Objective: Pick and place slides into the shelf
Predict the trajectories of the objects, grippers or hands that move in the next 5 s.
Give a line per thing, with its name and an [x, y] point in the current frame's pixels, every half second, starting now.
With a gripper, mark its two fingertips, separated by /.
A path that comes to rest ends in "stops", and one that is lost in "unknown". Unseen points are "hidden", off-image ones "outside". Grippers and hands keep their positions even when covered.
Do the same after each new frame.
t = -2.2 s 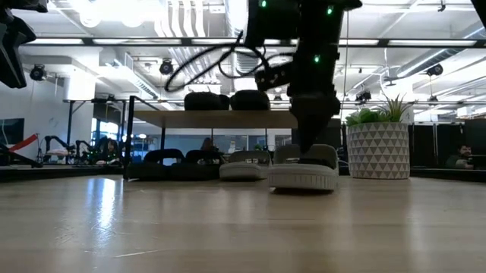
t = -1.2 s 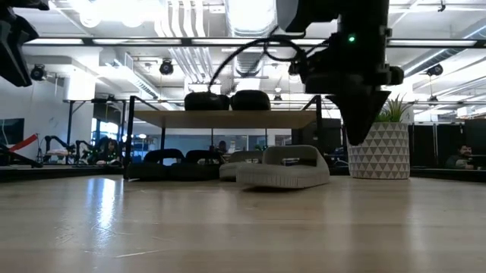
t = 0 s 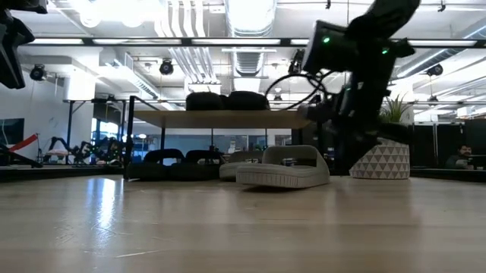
black slide sandal: [248, 101] [242, 101] [238, 102] [238, 102] [238, 102] [238, 102] [238, 102] [249, 96] [242, 99] stops
black slide sandal: [207, 102] [203, 102] [200, 102] [200, 102] [200, 102] [200, 102] [200, 102] [198, 102] [193, 102] stops
robot's right gripper: [338, 175]/[339, 175] [325, 159]/[325, 159] [349, 124]/[349, 124] [235, 53]/[235, 53] [274, 70]/[274, 70] [278, 109]/[278, 109] [278, 116]/[278, 116] [266, 121]/[266, 121] [260, 114]/[260, 114] [282, 100]/[282, 100] [275, 101]/[275, 101]

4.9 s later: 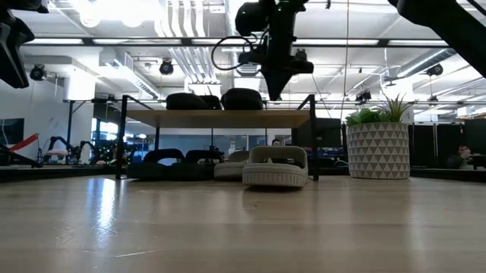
beige slide sandal: [275, 167] [275, 167] [275, 167] [275, 167] [275, 167] [275, 167] [275, 167] [275, 167] [279, 166] [286, 166] [291, 165]
robot's right gripper: [274, 100]/[274, 100] [271, 104]/[271, 104] [262, 104]/[262, 104] [258, 104]/[258, 104] [286, 79]/[286, 79] [274, 61]/[274, 61] [276, 139]/[276, 139] [277, 179]/[277, 179] [274, 179]/[274, 179] [283, 177]/[283, 177] [290, 170]/[290, 170]

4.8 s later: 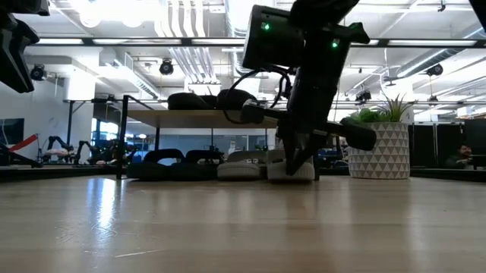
robot's left gripper: [26, 88]/[22, 88] [27, 88]/[22, 88] [27, 88]/[22, 88] [27, 88]/[22, 88] [27, 88]/[22, 88] [30, 90]/[25, 90] [30, 90]/[25, 90] [29, 90]/[24, 91] [29, 89]/[24, 89] [74, 3]/outside outside
robot's right gripper: [290, 173]/[290, 173] [295, 169]/[295, 169] [295, 164]/[295, 164] [291, 170]/[291, 170] [287, 141]/[287, 141] [298, 169]/[298, 169] [301, 181]/[301, 181] [289, 181]/[289, 181] [310, 112]/[310, 112] outside outside

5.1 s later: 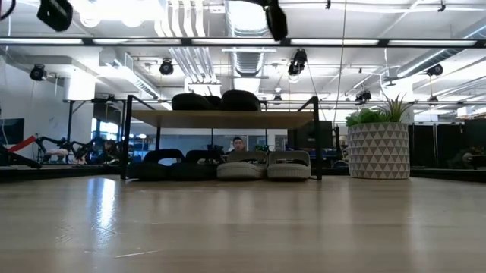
robot's right gripper: outside outside [307, 3]/[307, 3] [305, 9]/[305, 9] [304, 15]/[304, 15] [306, 21]/[306, 21] [312, 13]/[313, 13] [311, 22]/[311, 22] stops

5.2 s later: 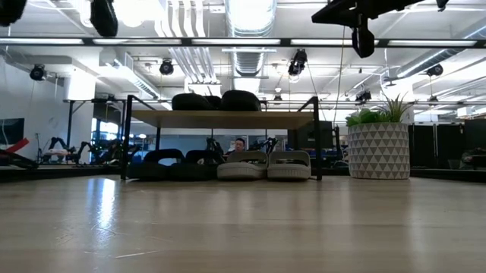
robot's left gripper: outside outside outside [114, 26]/[114, 26] [116, 66]/[116, 66] [117, 44]/[117, 44] [117, 40]/[117, 40] stops
robot's right gripper: [311, 20]/[311, 21] [312, 20]/[312, 21] [313, 26]/[313, 26] [315, 38]/[315, 38] [312, 26]/[312, 26] outside [376, 10]/[376, 10] [384, 17]/[384, 17] [393, 17]/[393, 17] [382, 24]/[382, 25] [381, 38]/[381, 38]

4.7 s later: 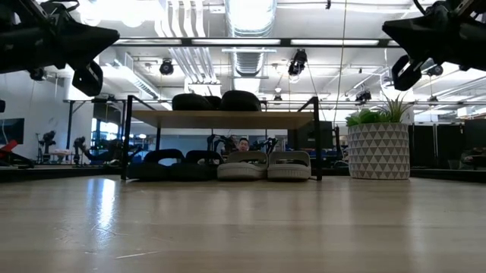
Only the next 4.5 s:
robot's right gripper: [382, 27]/[382, 27] [381, 42]/[381, 42] [390, 57]/[390, 57] [388, 74]/[388, 74] [383, 98]/[383, 98] [385, 77]/[385, 77] [388, 47]/[388, 47] stops

